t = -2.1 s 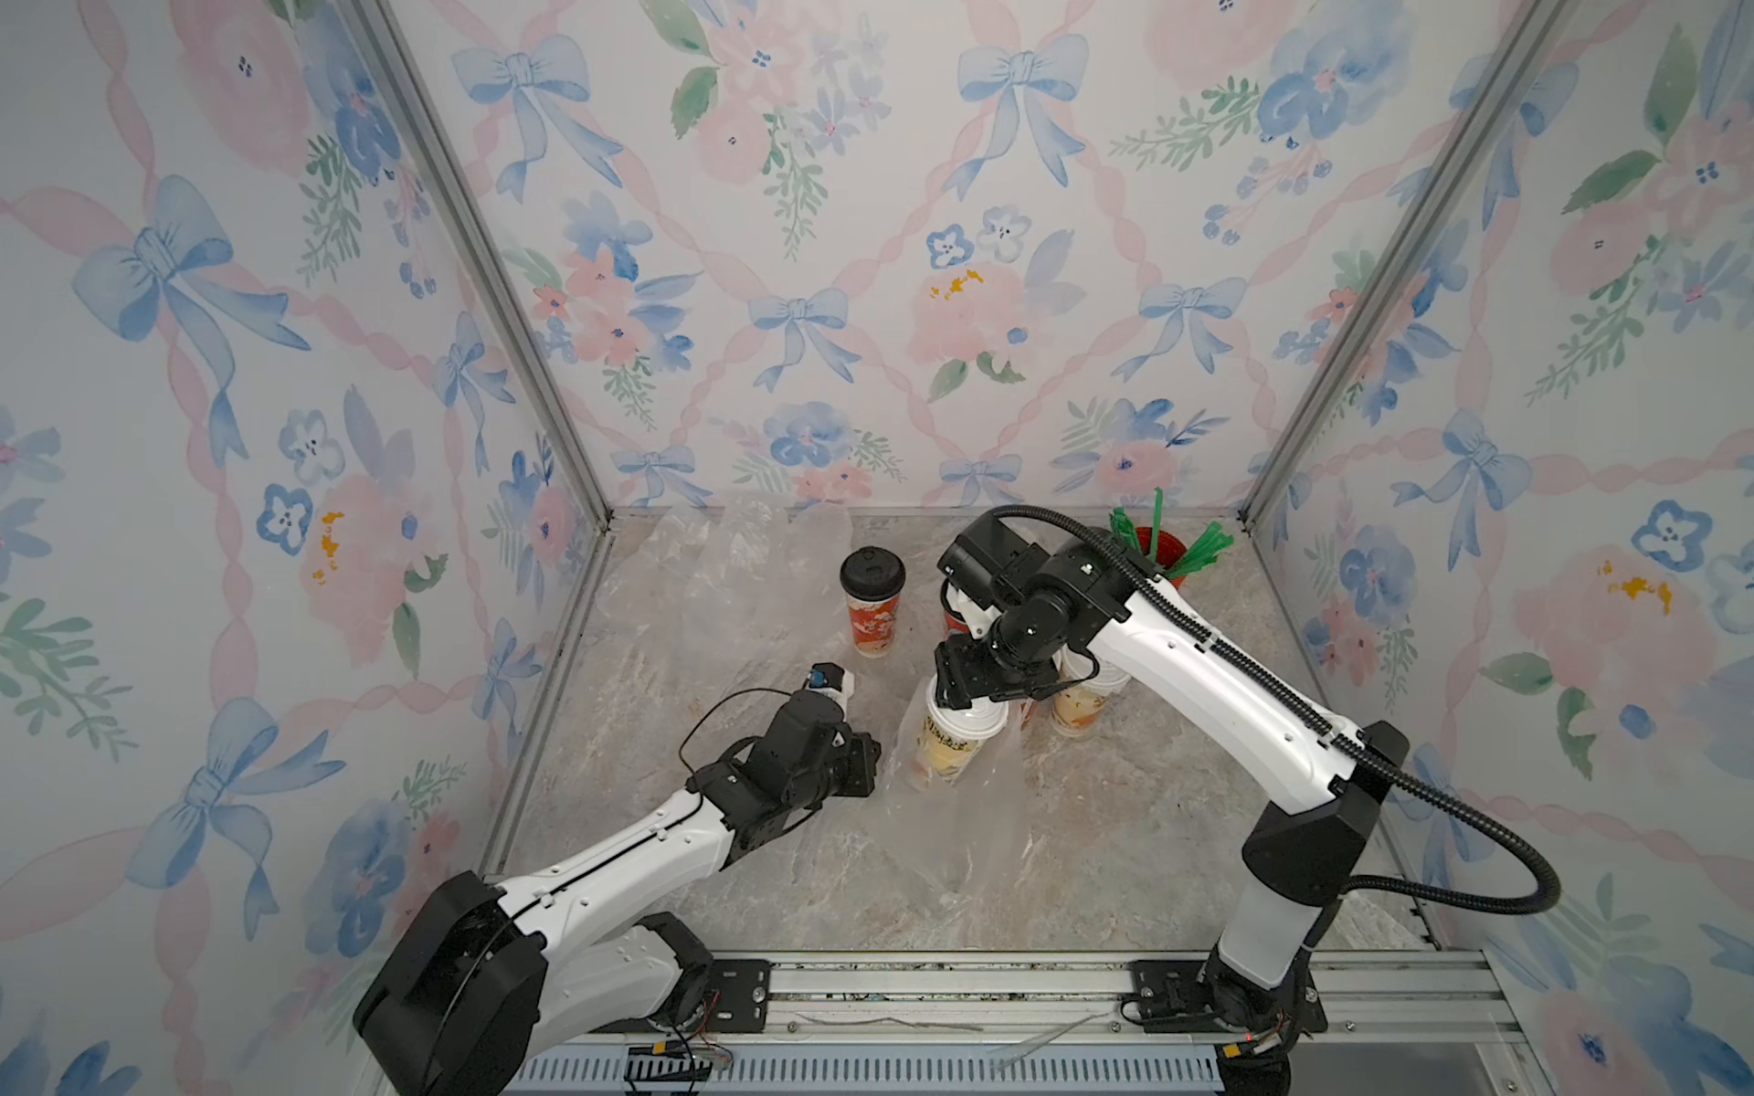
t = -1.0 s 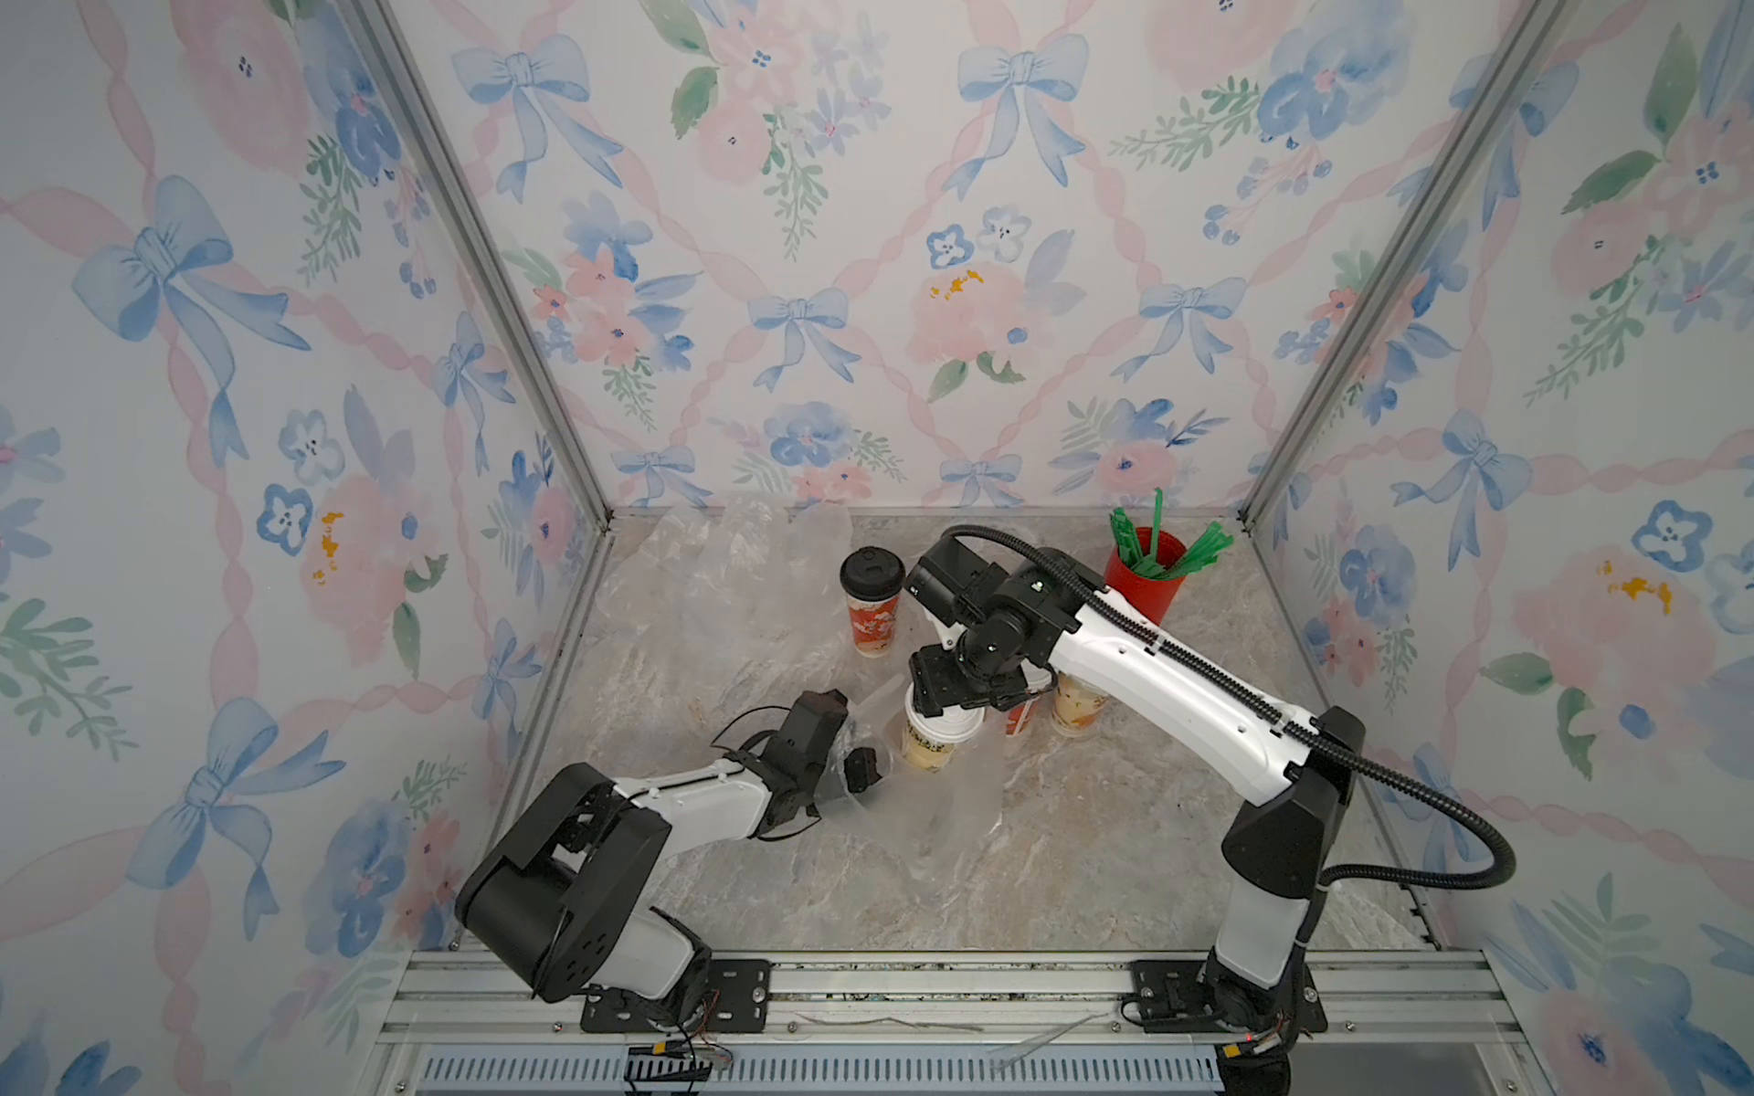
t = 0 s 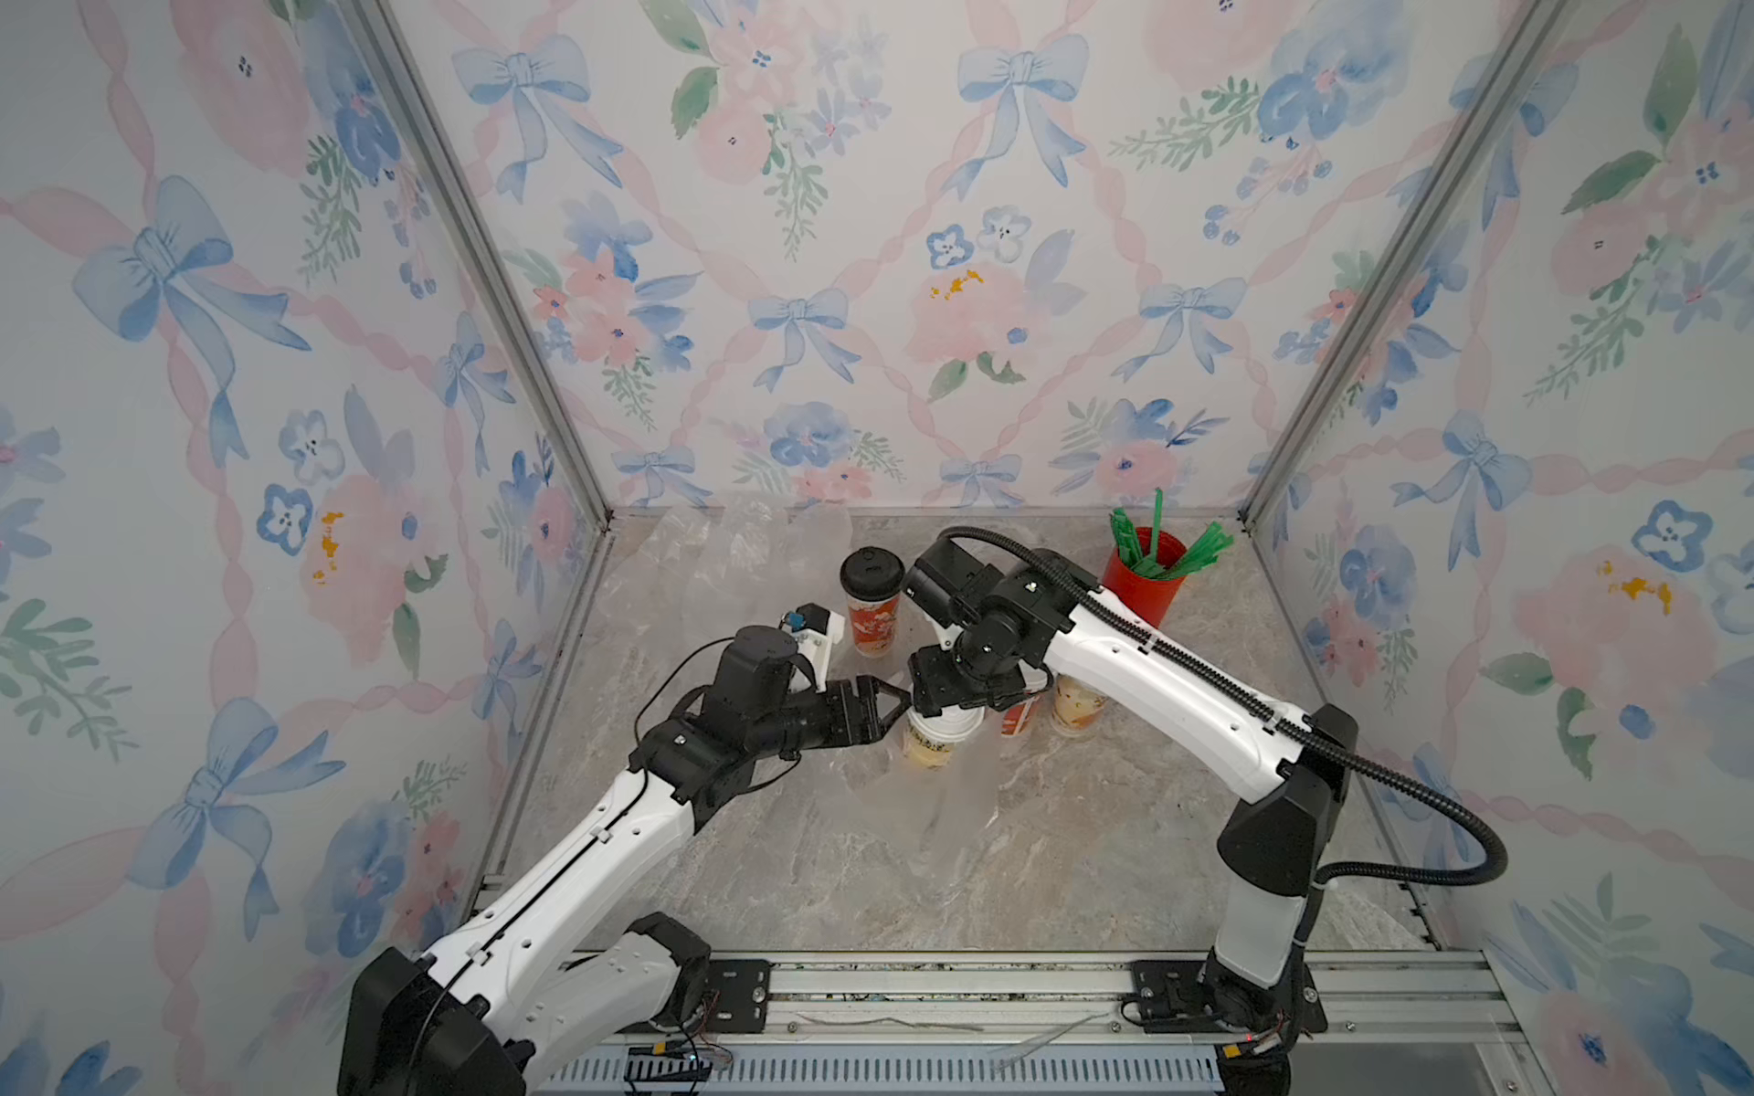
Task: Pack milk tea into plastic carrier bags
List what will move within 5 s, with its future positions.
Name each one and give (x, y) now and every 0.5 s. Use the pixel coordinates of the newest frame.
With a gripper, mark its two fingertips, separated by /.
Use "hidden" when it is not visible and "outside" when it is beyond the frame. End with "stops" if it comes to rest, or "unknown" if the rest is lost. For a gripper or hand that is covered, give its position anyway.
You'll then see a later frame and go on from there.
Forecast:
beige milk tea cup with white lid: (937, 723) (937, 723) (932, 718) (921, 704) (904, 677) stops
robot's left gripper: (870, 706)/(909, 701) (891, 717)/(900, 716) (903, 701)/(903, 701) (872, 676)/(872, 676) (853, 664)/(863, 662) (843, 670)/(869, 666) (847, 693)/(869, 690) (850, 701)/(850, 701) stops
robot's right gripper: (920, 705)/(970, 695) (920, 705)/(970, 695) (906, 702)/(955, 692) (897, 688)/(945, 678) (872, 657)/(930, 645) (880, 650)/(946, 636) (1005, 600)/(1072, 599) (1088, 635)/(1152, 642) (1075, 637)/(1139, 642) stops

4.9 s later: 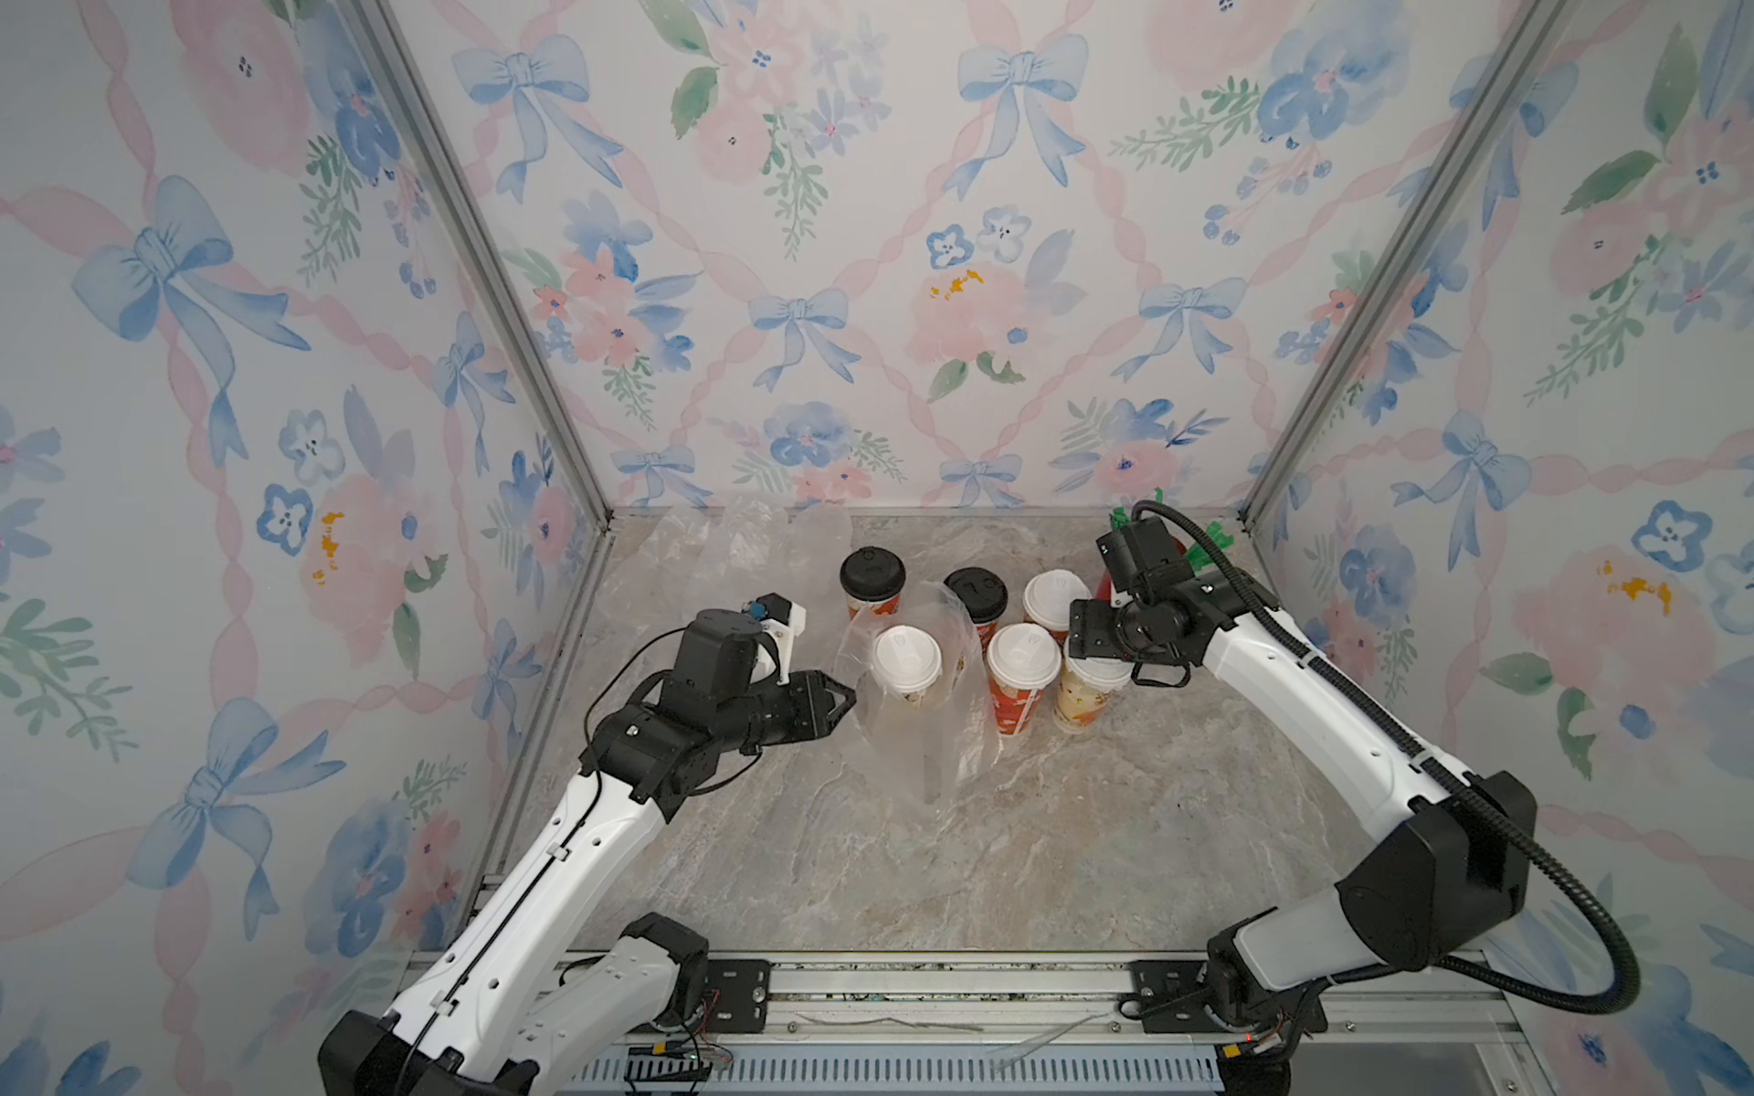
beige milk tea cup with white lid: (1088, 685) (1091, 682) (1091, 680) (1103, 687) (1100, 631) (1030, 614) (979, 615) (954, 650) (935, 699) (926, 741) (923, 759)
robot's left gripper: (838, 701)/(854, 698) (838, 701)/(854, 698) (837, 701)/(855, 697) (831, 702)/(861, 696) (837, 714)/(868, 709) (855, 739)/(876, 737) (867, 747)/(872, 747) stops
robot's right gripper: (1074, 636)/(1138, 641) (1074, 637)/(1133, 640) (1072, 638)/(1126, 640) (1089, 643)/(1142, 644) (1103, 585)/(1163, 584) (1026, 563)/(1088, 554) (985, 582)/(1046, 567) (948, 589)/(1008, 572) (917, 658)/(974, 637) (900, 701)/(953, 682) (900, 730)/(950, 713)

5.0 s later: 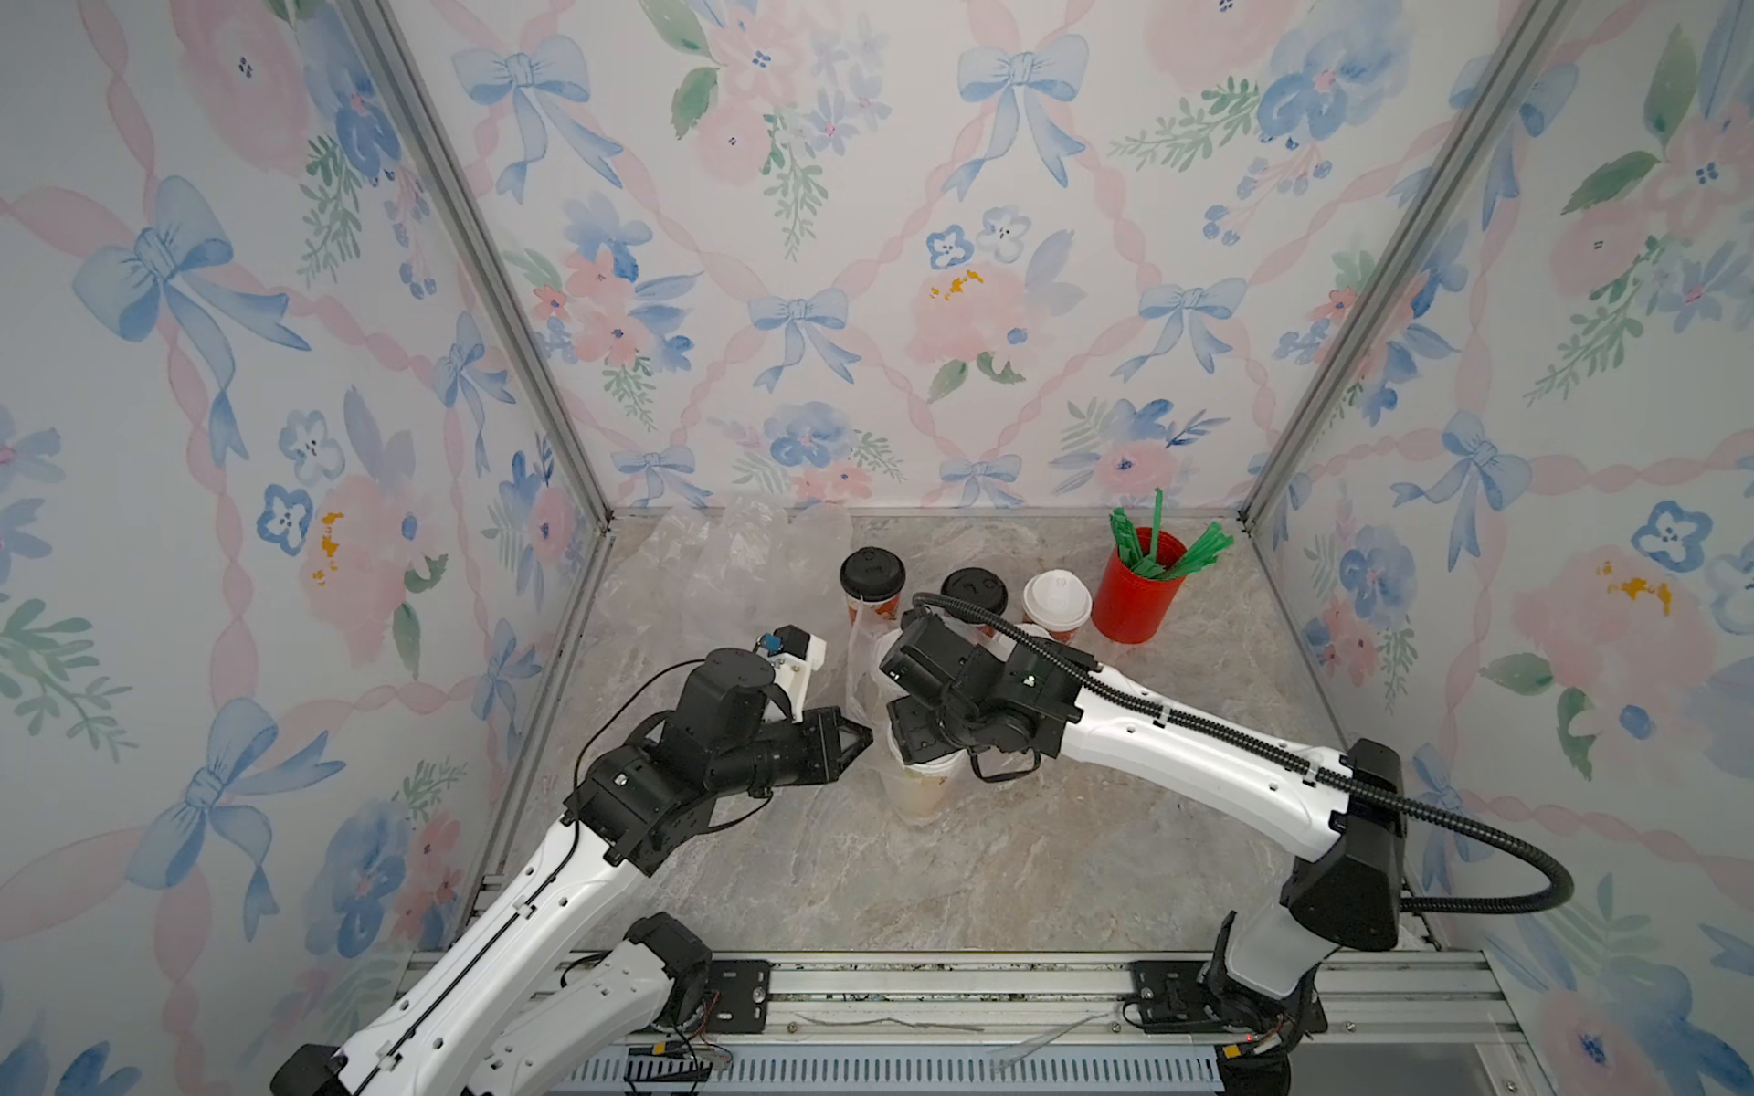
green wrapped straw: (1151, 553) (1151, 553) (1151, 553) (1151, 553) (1151, 553) (1151, 553) (1151, 553) (1154, 534) (1143, 501) (1005, 504) (916, 543)
robot's left gripper: (871, 737)/(871, 737) (862, 732)/(874, 730) (832, 681)/(867, 676) (847, 632)/(871, 630) (856, 626)/(870, 625) (857, 626)/(870, 626) (857, 626)/(870, 626) (857, 626)/(869, 625) (856, 621)/(871, 620) (860, 601)/(876, 600) (876, 581)/(876, 581)
robot's right gripper: (899, 728)/(949, 710) (889, 724)/(958, 703) (987, 616)/(1049, 618) (1130, 561)/(1180, 572) (1158, 500)/(1193, 506) (1153, 501)/(1176, 504) (1157, 502)/(1167, 503) (1165, 467)/(1172, 467) (1170, 404)/(1176, 404) (1005, 422)/(1011, 420) (925, 480)/(930, 478)

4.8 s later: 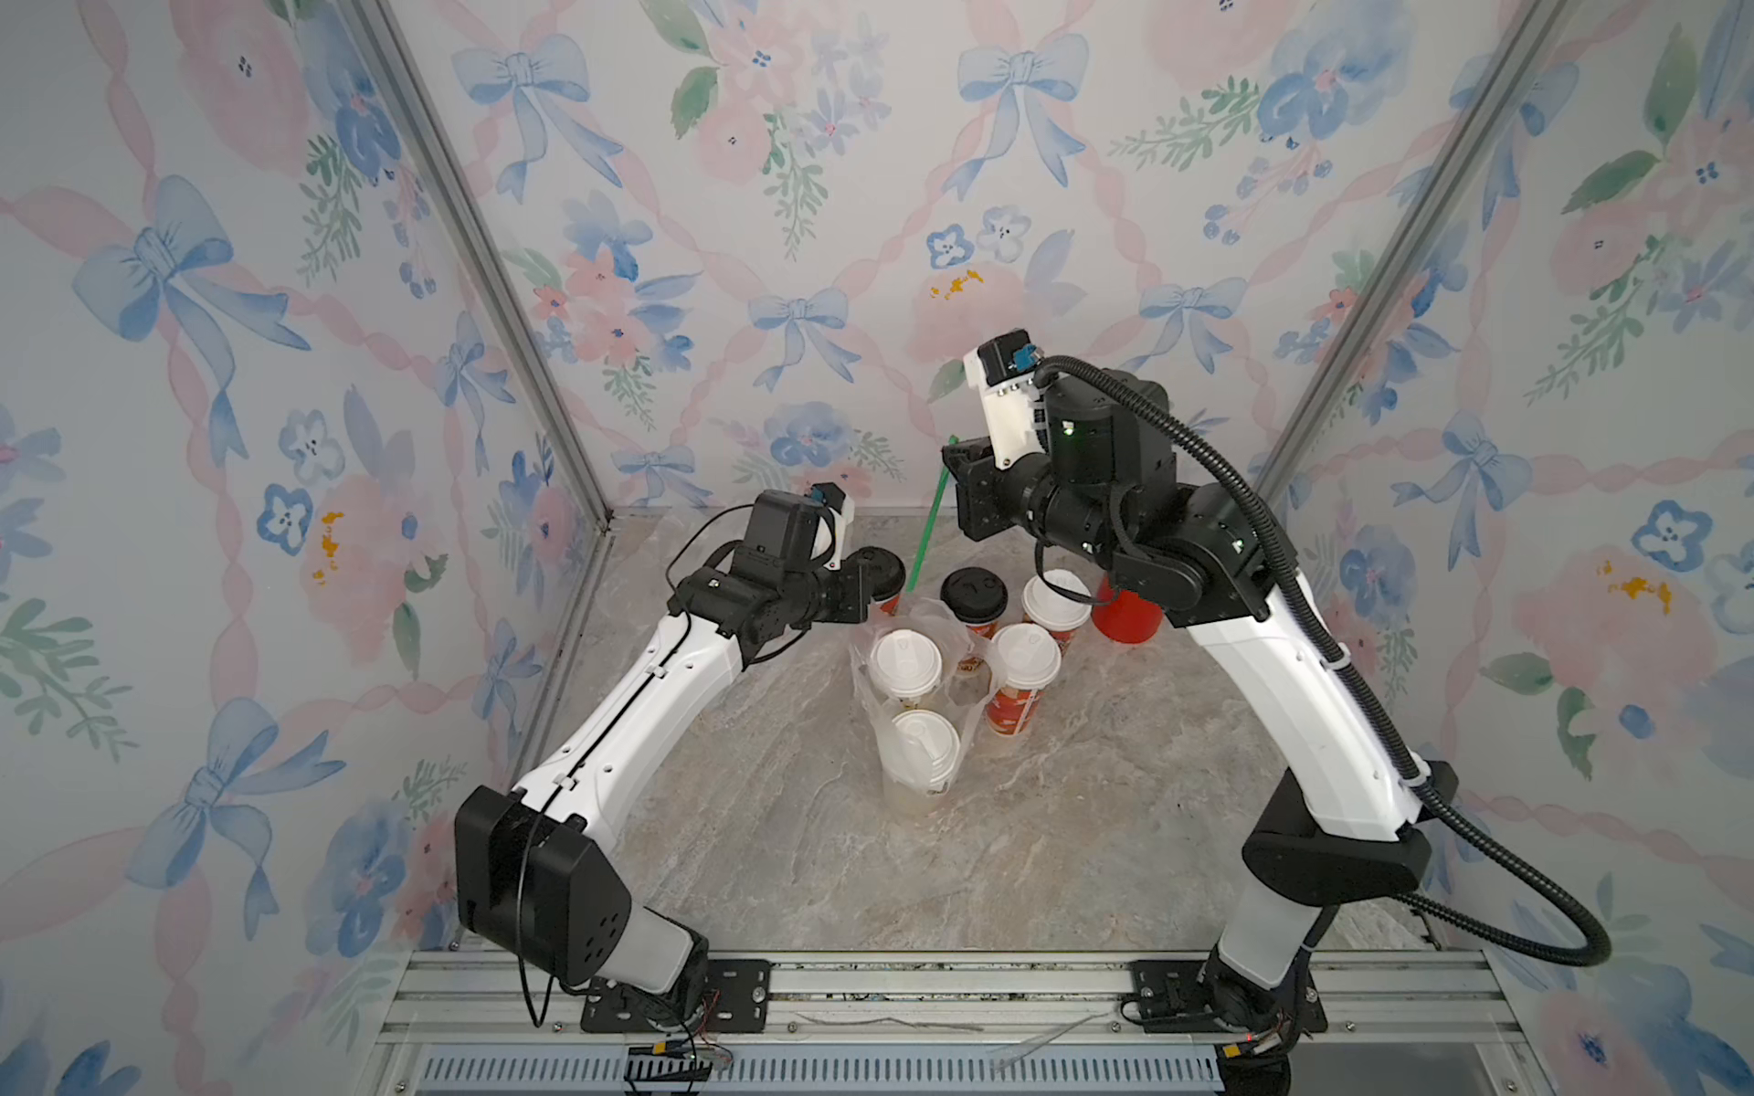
green wrapped straw: (929, 529) (896, 564) (892, 601) (891, 623) (891, 641) stops
robot's right gripper: (946, 453)/(952, 451) (906, 490)/(911, 488) (891, 512)/(895, 510) (886, 575)/(891, 573) (887, 592)/(895, 588) (894, 576)/(922, 564) (997, 518)/(1027, 514) (1181, 539)/(1206, 546) (1168, 561)/(1187, 568) (1158, 565)/(1165, 568) (1191, 534)/(1195, 535)

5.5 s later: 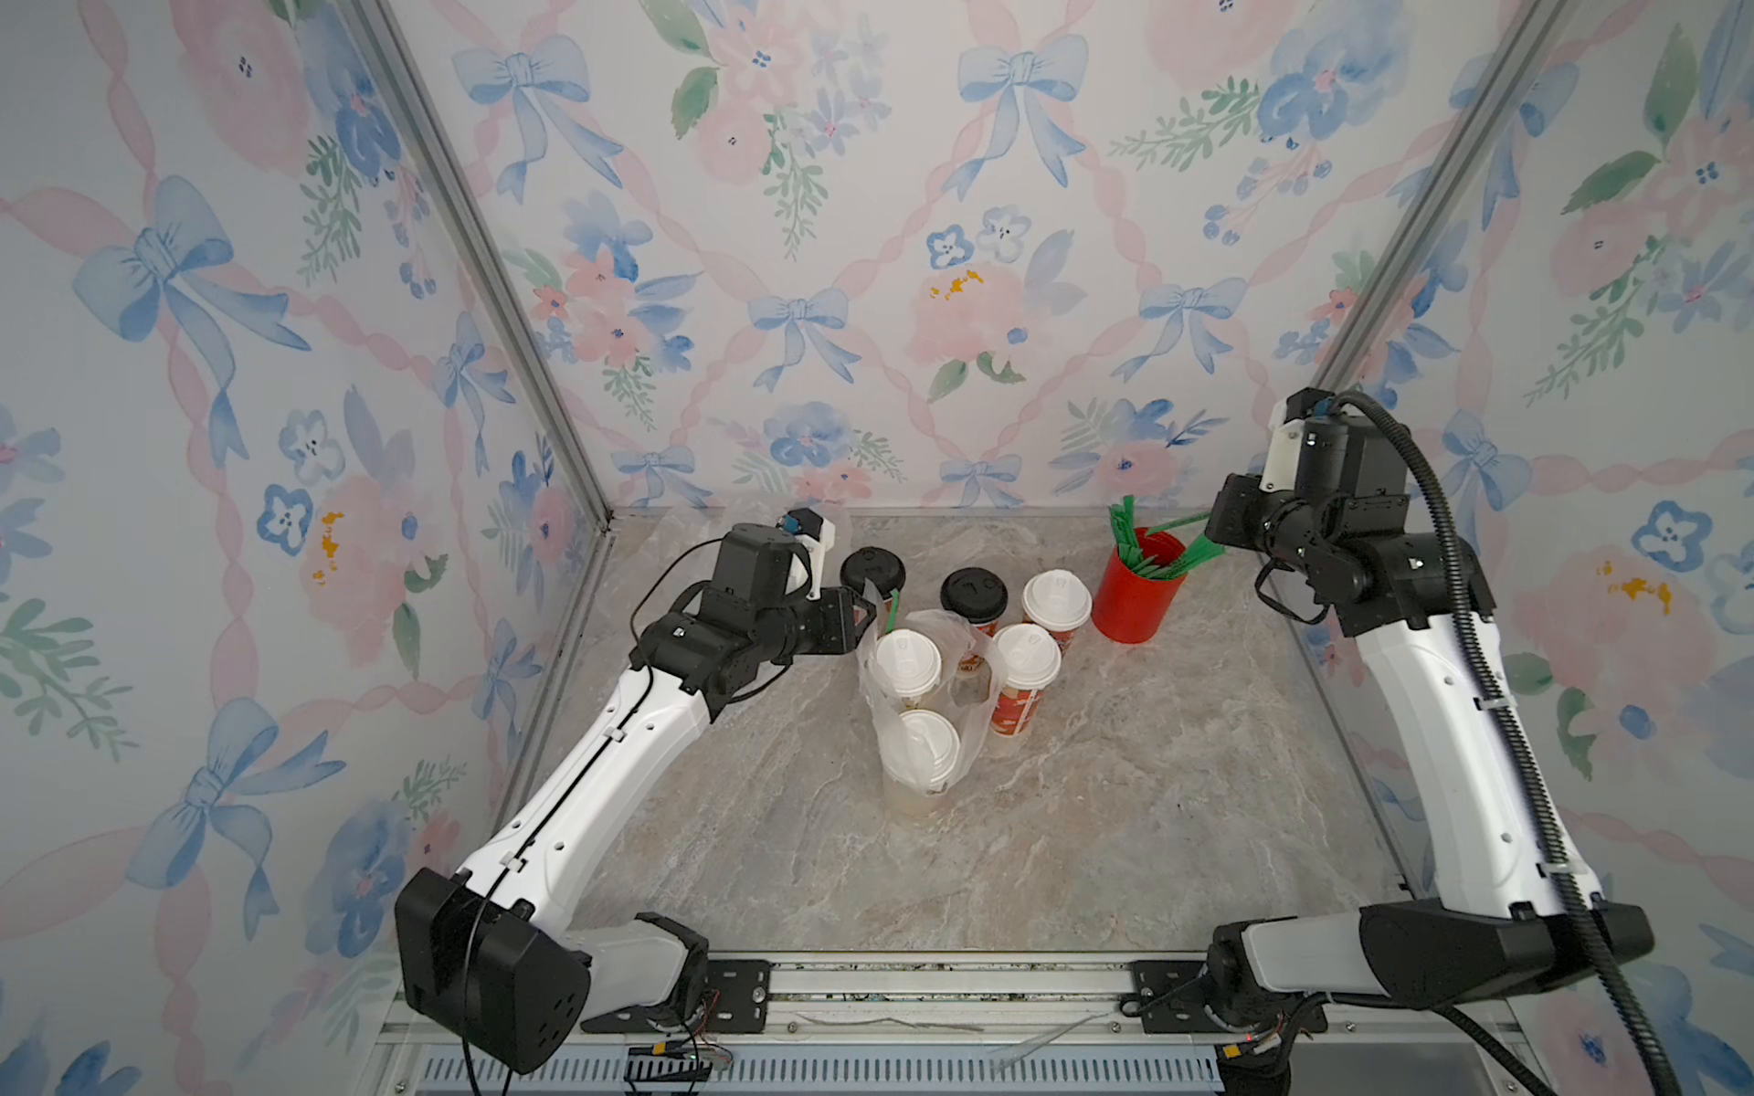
green wrapped straw: (1187, 521) (1109, 598) (1026, 683) (966, 744) (954, 755) (947, 745) (944, 753) (933, 772) (924, 786) hidden (935, 786)
robot's left gripper: (854, 613)/(874, 612) (864, 657)/(898, 658) (876, 720)/(894, 721) (888, 730)/(888, 730) (882, 731)/(893, 731) (886, 740)/(888, 740) (888, 742)/(888, 742) (888, 741)/(888, 741) (888, 740)/(888, 740) (875, 730)/(887, 731) (863, 673)/(898, 674)
robot's right gripper: (1224, 494)/(1228, 495) (1107, 516)/(1111, 515) (1003, 651)/(1006, 649) (984, 707)/(987, 704) (965, 711)/(968, 709) (965, 697)/(968, 694) (944, 718)/(947, 715) (928, 754)/(932, 751) (908, 785)/(915, 778) (902, 766)/(936, 734) (994, 645)/(1041, 640)

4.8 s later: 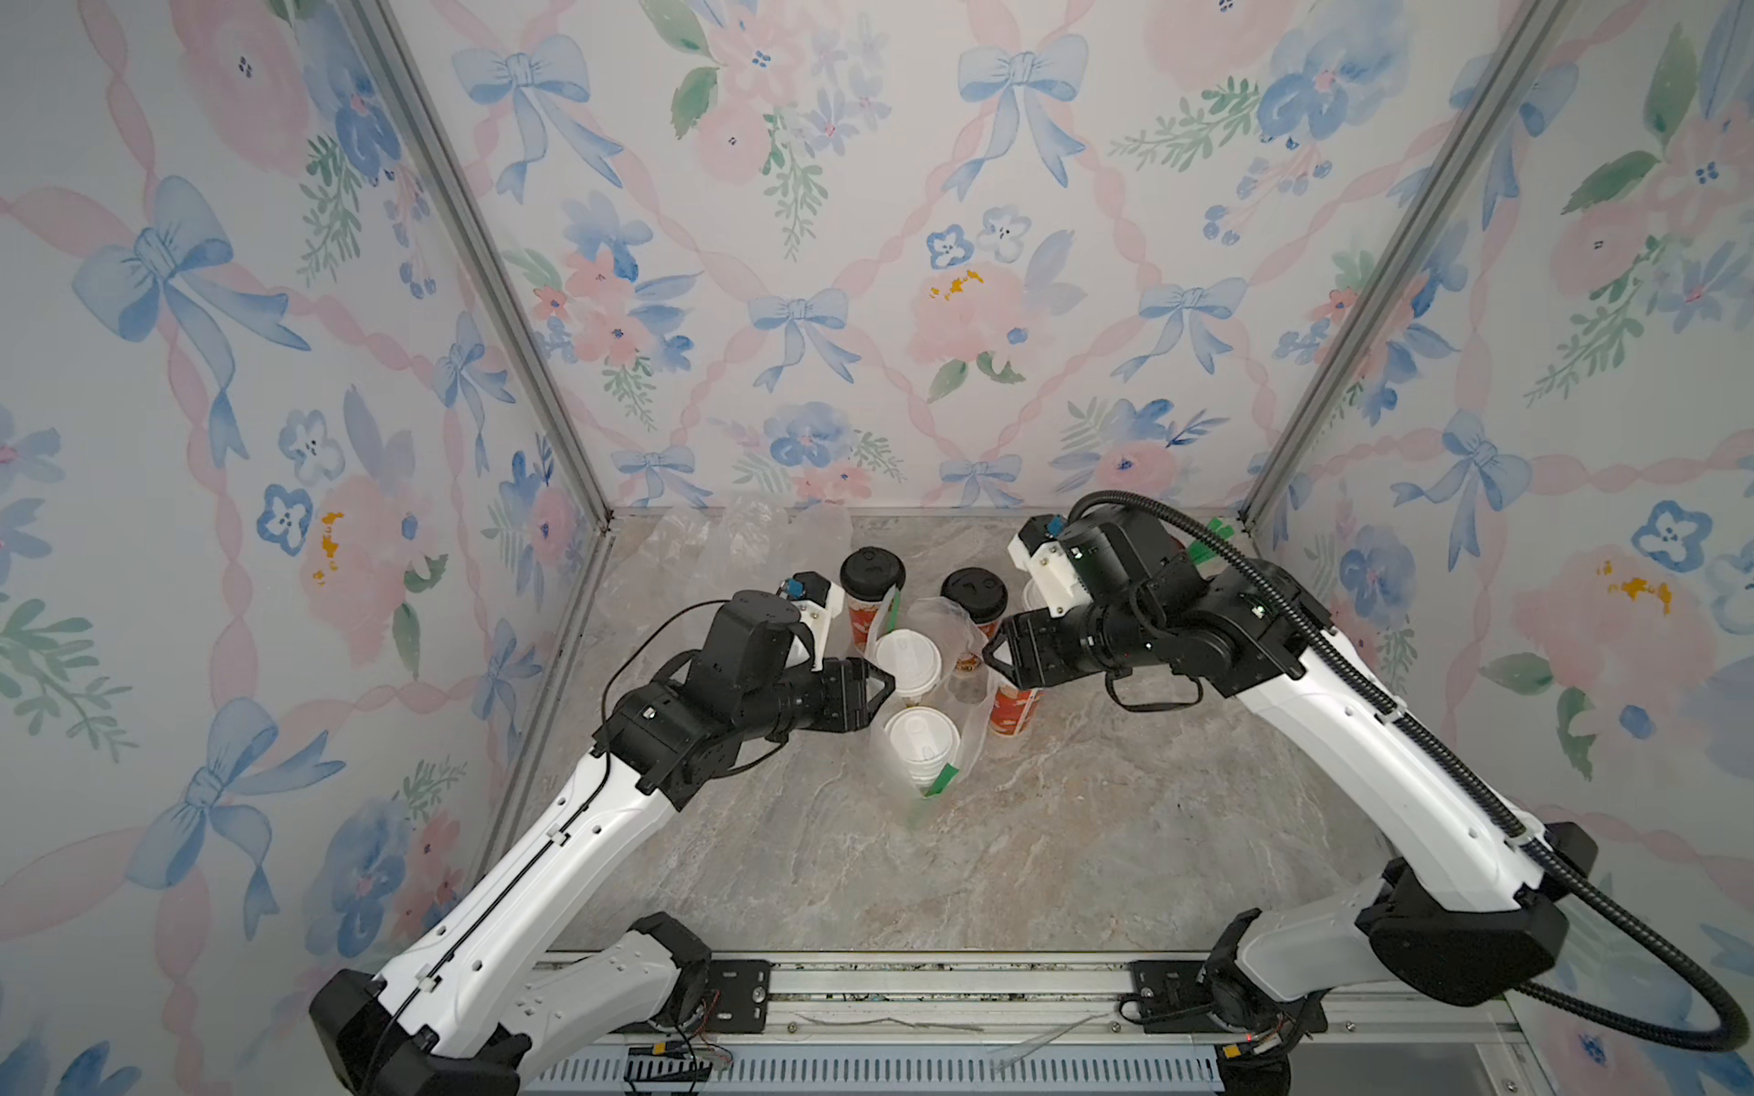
beige milk tea cup with white lid: (904, 674) (904, 674) (904, 674) (896, 677) (850, 658) (807, 623) (789, 602) stops
beige milk tea cup with white lid: (921, 759) (921, 759) (921, 759) (907, 753) (844, 726) (801, 689) (787, 668) stops
clear plastic carrier bag: (918, 712) (918, 712) (918, 712) (904, 710) (847, 685) (804, 647) (788, 626) stops
green wrapped straw: (885, 638) (886, 638) (888, 638) (888, 638) (850, 619) (807, 584) (789, 564) stops
green wrapped straw: (935, 786) (935, 786) (935, 784) (915, 781) (852, 751) (799, 709) (784, 686) stops
robot's left gripper: (859, 684)/(893, 684) (868, 672)/(893, 673) (872, 667)/(872, 667) (858, 650)/(858, 650) (803, 618)/(803, 618) (760, 573)/(760, 573) (750, 552)/(750, 552) (720, 542)/(738, 538) (637, 555)/(672, 537) (667, 607)/(702, 578) (693, 540)/(693, 540)
robot's right gripper: (984, 657)/(1028, 646) (963, 677)/(1003, 672) (964, 681)/(965, 681) (954, 664)/(955, 664) (887, 632)/(889, 632) (837, 590)/(839, 589) (838, 555)/(839, 555) (822, 558)/(831, 558) (821, 548)/(856, 546) (858, 521)/(896, 519) (884, 531)/(922, 530)

